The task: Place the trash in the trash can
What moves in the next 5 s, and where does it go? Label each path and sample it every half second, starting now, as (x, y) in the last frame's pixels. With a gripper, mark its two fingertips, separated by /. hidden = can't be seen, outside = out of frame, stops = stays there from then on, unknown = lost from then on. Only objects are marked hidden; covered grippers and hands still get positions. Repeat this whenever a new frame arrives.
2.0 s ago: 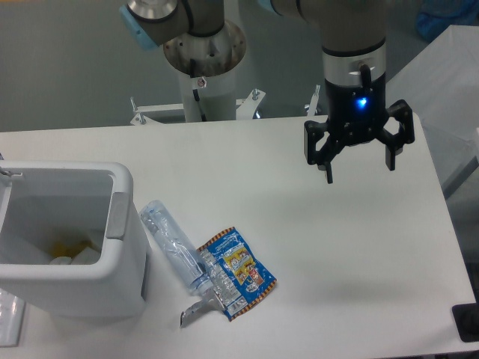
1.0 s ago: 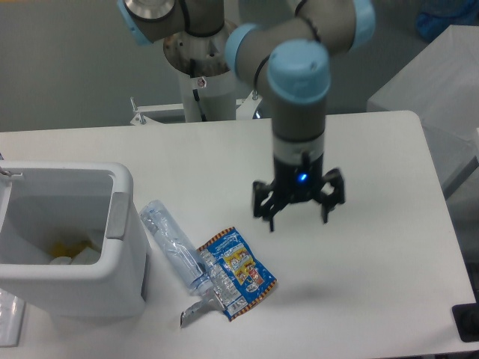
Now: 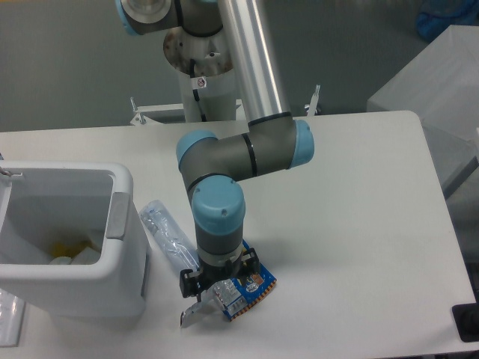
clear plastic bottle: (177, 249) (177, 249) (177, 249) (178, 249) (186, 250) (195, 252) (221, 256) (250, 264) (158, 248) (67, 231) (50, 235)
gripper: (241, 286)/(199, 300) (234, 285)/(195, 301) (223, 288)/(191, 301) (213, 291)/(189, 299) (210, 293)/(193, 299) (219, 298)/(203, 304) (255, 301)/(234, 310) (301, 303)/(275, 314) (210, 239)/(174, 246) (49, 261)/(9, 262) (17, 262)/outside

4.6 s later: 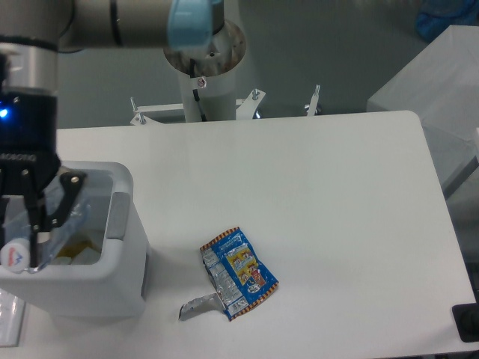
clear plastic bottle: (46, 227) (51, 237) (49, 252) stops
blue snack wrapper: (237, 275) (237, 275) (237, 275) (237, 275) (237, 275) (237, 275) (237, 276) (237, 277) (237, 278) (238, 283) (240, 303)
gripper: (34, 265)/outside (22, 260)/outside (38, 253)/outside (206, 257)/(152, 269) (241, 272)/(197, 282) (250, 286)/(212, 282) (244, 302)/(208, 292) (232, 302)/(197, 292) (223, 304)/(208, 300) (221, 307)/(215, 305) (233, 306)/(226, 305)

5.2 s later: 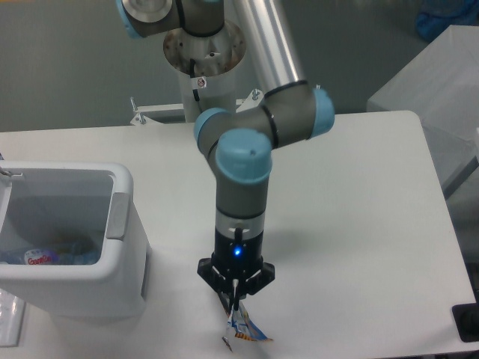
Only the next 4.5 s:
blue snack wrapper: (240, 316) (232, 298) (224, 280) (171, 235) (93, 187) (61, 185) (55, 205) (61, 220) (70, 235) (78, 250)
gripper: (237, 306)/(230, 305) (245, 308)/(236, 308) (221, 259)/(210, 258) (167, 179)/(153, 177) (66, 129)/(52, 125) (21, 139)/(9, 135) (37, 163)/(26, 159) (73, 190)/(13, 170) (144, 208)/(80, 193) (283, 206)/(216, 202)

